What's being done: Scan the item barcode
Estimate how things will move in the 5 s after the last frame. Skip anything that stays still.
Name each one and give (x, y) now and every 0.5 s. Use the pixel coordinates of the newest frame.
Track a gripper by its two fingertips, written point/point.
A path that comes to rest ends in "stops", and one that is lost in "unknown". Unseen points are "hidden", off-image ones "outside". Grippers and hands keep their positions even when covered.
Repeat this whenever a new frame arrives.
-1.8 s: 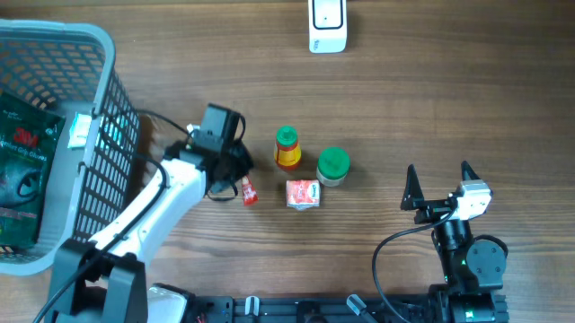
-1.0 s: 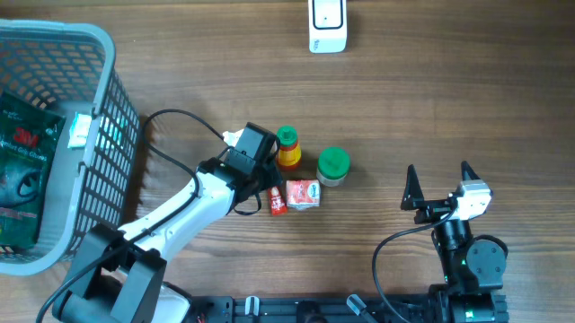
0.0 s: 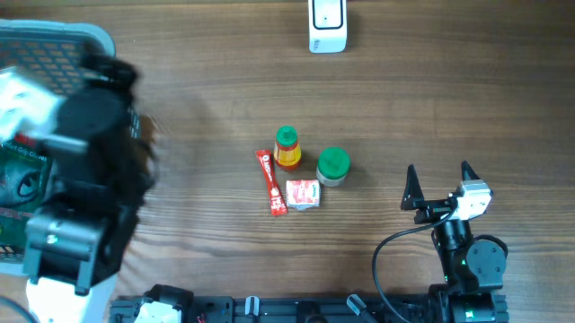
light teal wipes packet: hidden (94, 132) (94, 132) (90, 130) (70, 118) (50, 107) (43, 93) (115, 76) (295, 87) (336, 108) (344, 133)
robot's left gripper: (46, 103)/(75, 45) outside (55, 134)/(61, 98) (88, 143)/(93, 118) (97, 146)/(99, 130) (92, 136)/(92, 135) (15, 101)/(15, 100) (122, 79)/(122, 79) (304, 80)/(304, 80) (377, 138)/(378, 138) (372, 156)/(372, 156)

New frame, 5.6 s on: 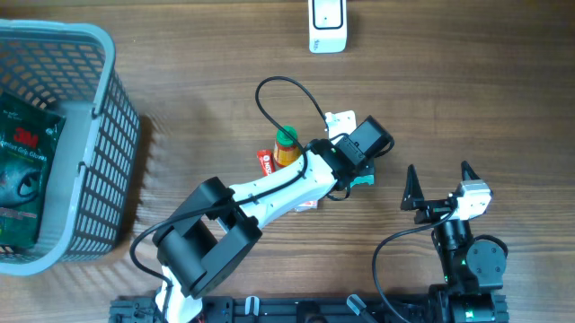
green 3M gloves pack: (20, 169) (20, 169) (20, 169) (20, 169) (20, 169) (20, 169) (20, 169) (45, 168) (60, 168) stops
robot's left gripper: (353, 157)/(357, 157) (359, 133)/(369, 131) (254, 94)/(284, 86) (5, 135)/(34, 73) outside outside/(42, 137) outside/(30, 155) outside/(33, 168) (3, 163)/(47, 159) (51, 148)/(97, 151) (61, 162)/(105, 166)

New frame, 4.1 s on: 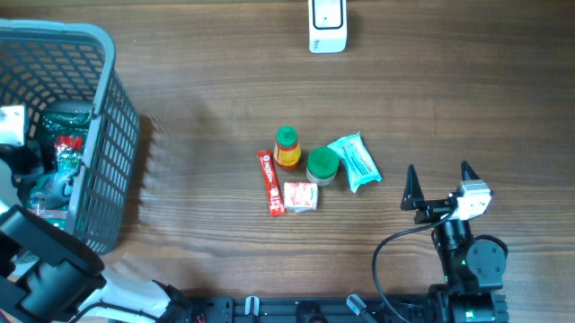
green 3M gloves pack: (61, 169) (61, 170) (61, 172) (61, 172) (64, 169) (65, 168) (38, 152) (31, 105) (145, 80) (210, 99) (236, 143)
robot's left gripper: (10, 159)/(56, 156) (55, 153)/(99, 156) (61, 164)/(106, 167) (58, 179)/(104, 174) (76, 176)/(117, 167) (88, 170)/(88, 170) (19, 110)/(19, 109) outside (167, 59)/(167, 59) (219, 91)/(219, 91) (233, 123)/(233, 123)

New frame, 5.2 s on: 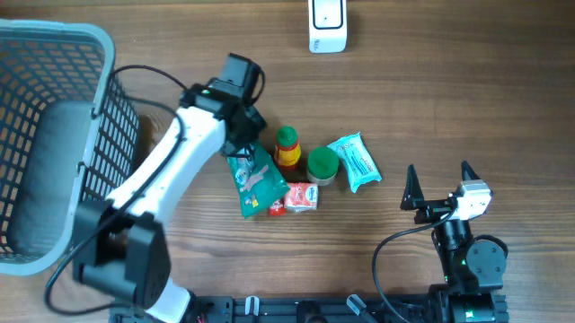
robot's left gripper: (246, 136)/(246, 136) (241, 145)/(266, 128) (215, 62)/(257, 35) (141, 11)/(214, 10) (111, 32)/(193, 39) (46, 82)/(137, 88) (47, 82)/(136, 94) (27, 84)/(113, 87) outside/(63, 136) outside/(27, 197) outside/(3, 233)
robot's right gripper: (411, 166)/(461, 162) (411, 166)/(461, 162) (411, 166)/(461, 162) (411, 166)/(461, 162) (411, 166)/(461, 162) (397, 171)/(429, 165) (381, 179)/(400, 167) (358, 142)/(380, 144) (360, 151)/(387, 158) (379, 142)/(415, 151) (351, 151)/(390, 149)

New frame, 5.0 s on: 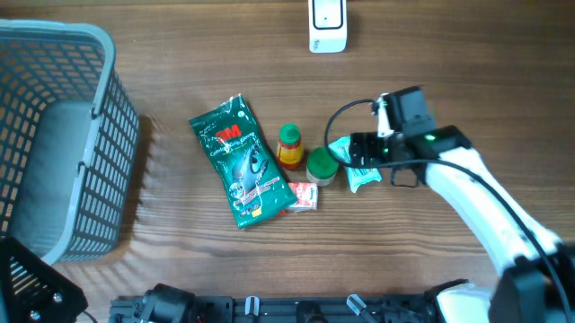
light teal wipes packet: (356, 161) (356, 161) (356, 161) (356, 161) (356, 161) (356, 162) (357, 161) (351, 152) (335, 152) (350, 151) (366, 158)
jar with green lid: (322, 166) (315, 165) (306, 163) (305, 166) stops
robot's right gripper: (351, 151)/(390, 149) (341, 161)/(377, 154) (330, 155)/(357, 147) (331, 156)/(362, 147) (342, 141)/(370, 138) (345, 157)/(368, 153) (353, 160)/(360, 159) (357, 141)/(358, 141) (326, 148)/(326, 148) (306, 168)/(306, 167) (380, 141)/(382, 141)

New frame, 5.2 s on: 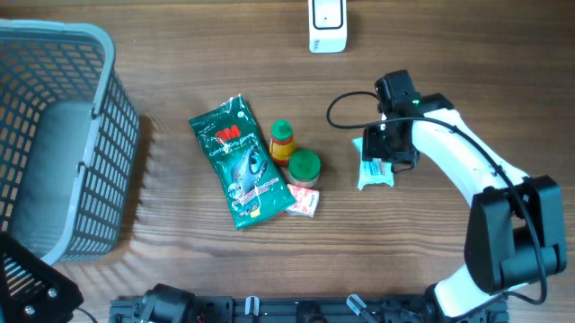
light teal wipes packet: (373, 162) (372, 162) (370, 161) (371, 163) (371, 163) hidden (340, 157) (323, 154) (293, 181) (279, 193) (276, 191)
robot's left gripper: outside outside outside outside outside outside outside outside outside/(53, 182) (94, 171)/(157, 166) (154, 206)/(207, 211)
robot's right gripper: (367, 154)/(395, 156) (374, 135)/(374, 135) (354, 144)/(363, 148) (354, 151)/(386, 154) (358, 173)/(388, 171) (369, 171)/(373, 170) (345, 159)/(348, 160) (318, 170)/(318, 170) (287, 212)/(286, 211) (286, 211)/(285, 209) (283, 205)/(281, 203)

